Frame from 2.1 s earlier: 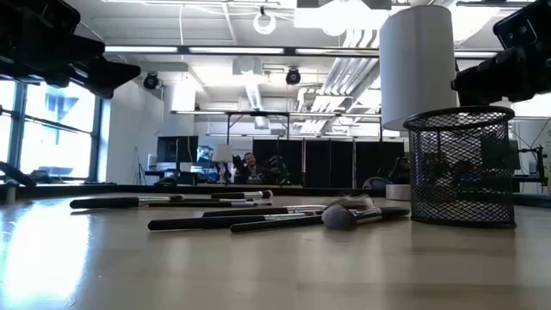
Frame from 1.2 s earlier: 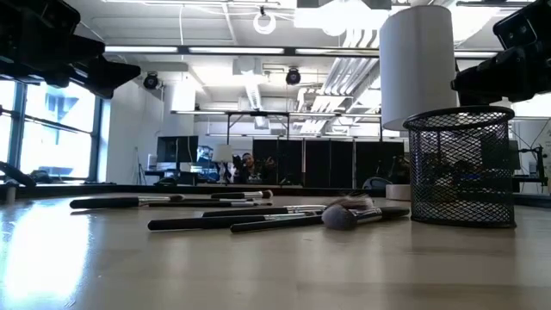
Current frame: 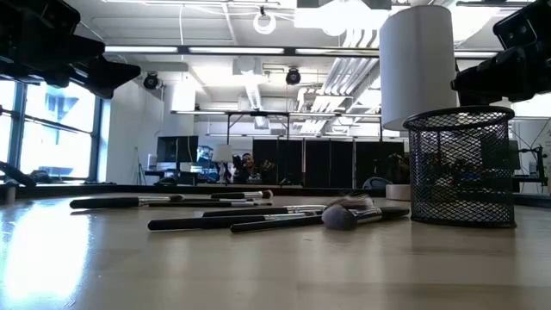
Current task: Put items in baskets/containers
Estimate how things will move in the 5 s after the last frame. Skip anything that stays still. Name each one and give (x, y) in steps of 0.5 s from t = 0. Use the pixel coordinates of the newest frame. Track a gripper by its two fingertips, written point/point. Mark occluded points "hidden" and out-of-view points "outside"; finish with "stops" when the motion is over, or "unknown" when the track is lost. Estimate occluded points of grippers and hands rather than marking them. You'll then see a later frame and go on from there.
robot's left gripper: (139, 77)/(103, 57) (143, 79)/(116, 48) (160, 63)/(158, 34) (129, 118)/(148, 106) (112, 160)/(142, 157) (140, 186)/(167, 181) (160, 194)/(187, 188) (169, 188)/(196, 180) (170, 189)/(195, 180) (172, 188)/(190, 181) (167, 206)/(181, 204)

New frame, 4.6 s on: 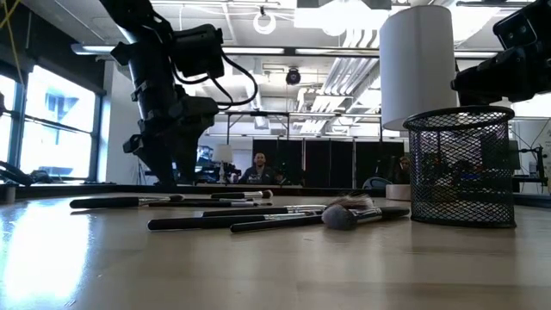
large black makeup brush: (127, 201) (127, 201) (127, 201) (127, 201) (126, 201) (124, 194) (112, 164) hidden hidden (438, 108) (437, 141)
robot's left gripper: (172, 188)/(190, 182) (168, 207)/(183, 204) (185, 204)/(200, 202) (177, 206)/(188, 204) (168, 207)/(179, 205) (171, 207)/(173, 207) (196, 137)/(196, 137) outside outside (430, 36)/(434, 32) (438, 7)/outside

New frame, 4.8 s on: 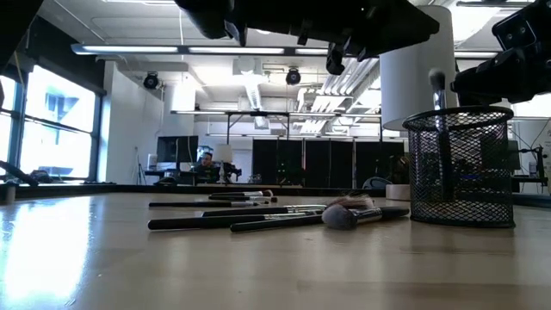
large black makeup brush: (443, 135) (428, 149) (437, 149) (446, 148) (455, 148) stops
robot's left gripper: (433, 33)/(441, 26) outside outside (216, 3)/(216, 3) (214, 10)/(214, 10) (202, 29)/(202, 29) (174, 35)/(174, 35) (146, 21)/(146, 21) (122, 28)/(122, 28) (117, 31)/(117, 31) (113, 32)/(113, 32)
robot's right gripper: (452, 88)/(452, 88) (452, 88)/(452, 88) (443, 92)/(443, 92) (457, 84)/(457, 84) (459, 52)/(459, 52) (425, 58)/(425, 58) (313, 83)/(313, 83) (364, 157)/(364, 157) (368, 192)/(368, 192) (360, 198)/(377, 203) (369, 202)/(377, 204)

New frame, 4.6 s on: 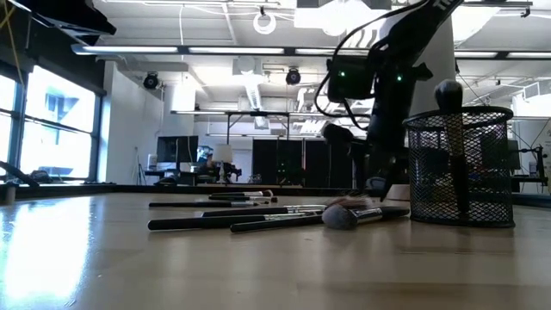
thin small-tipped makeup brush: (365, 202) (365, 202) (365, 202) (365, 202) (365, 202) (363, 196) (352, 167) hidden (448, 56) (448, 77) (452, 138)
robot's left gripper: (115, 31)/(115, 31) (113, 32)/(113, 32) (113, 32)/(113, 32) (116, 32)/(116, 32) (117, 32)/(117, 32) (116, 33)/(116, 33) (116, 33)/(116, 33) (121, 32)/(121, 32) (161, 23)/(161, 23) (193, 23)/(193, 23) (198, 20)/(198, 20)
robot's right gripper: (362, 199)/(378, 203) (371, 203)/(377, 205) (370, 205)/(371, 205) (353, 173)/(353, 173) (350, 183)/(358, 186) (360, 206)/(367, 208) (351, 194)/(351, 194) (346, 16)/(346, 16) outside (412, 17)/(413, 17) (414, 41)/(416, 43)

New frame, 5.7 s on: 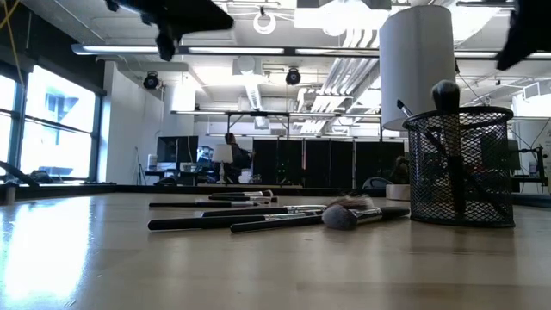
robot's left gripper: (237, 28)/(237, 28) (261, 101)/(263, 101) (265, 155)/(272, 153) (263, 182)/(270, 180) (257, 182)/(263, 177) (242, 187)/(246, 184) (223, 186)/(226, 185) (229, 189)/(231, 188) (225, 191)/(227, 191) (210, 197)/(212, 195) (210, 195)/(211, 194)
robot's right gripper: (499, 70)/(499, 71) (493, 74)/(493, 74) (476, 85)/(476, 85) (468, 91)/(468, 91) (461, 91)/(461, 91) (452, 87)/(452, 87) (450, 86)/(450, 86) (449, 86)/(449, 86) (449, 85)/(449, 86) (444, 83)/(444, 83) (439, 80)/(439, 80)

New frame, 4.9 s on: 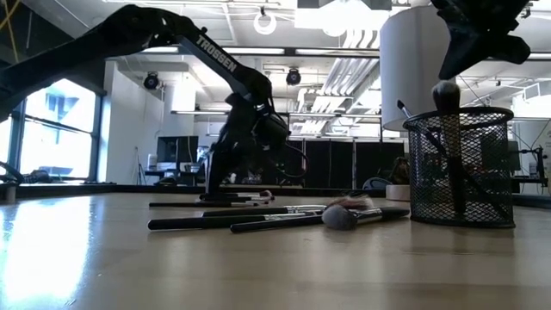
medium pale-tipped makeup brush: (235, 195) (236, 196) (236, 196) (236, 196) (236, 196) (236, 196) (236, 196) (238, 197) (237, 180) (214, 176) (197, 196)
slim black makeup brush: (237, 199) (228, 199) (228, 199) (228, 199) (228, 199) (228, 199) (236, 197) (277, 187) (288, 152) (266, 142) (257, 195)
robot's left gripper: (209, 195)/(209, 194) (206, 187)/(206, 187) (261, 134)/(261, 134) (277, 165)/(282, 163) (266, 184)/(273, 188) (264, 186)/(272, 188) (258, 194)/(263, 197) (269, 205)/(270, 205) (289, 150)/(289, 150) (260, 157)/(260, 157) (237, 173)/(242, 172)

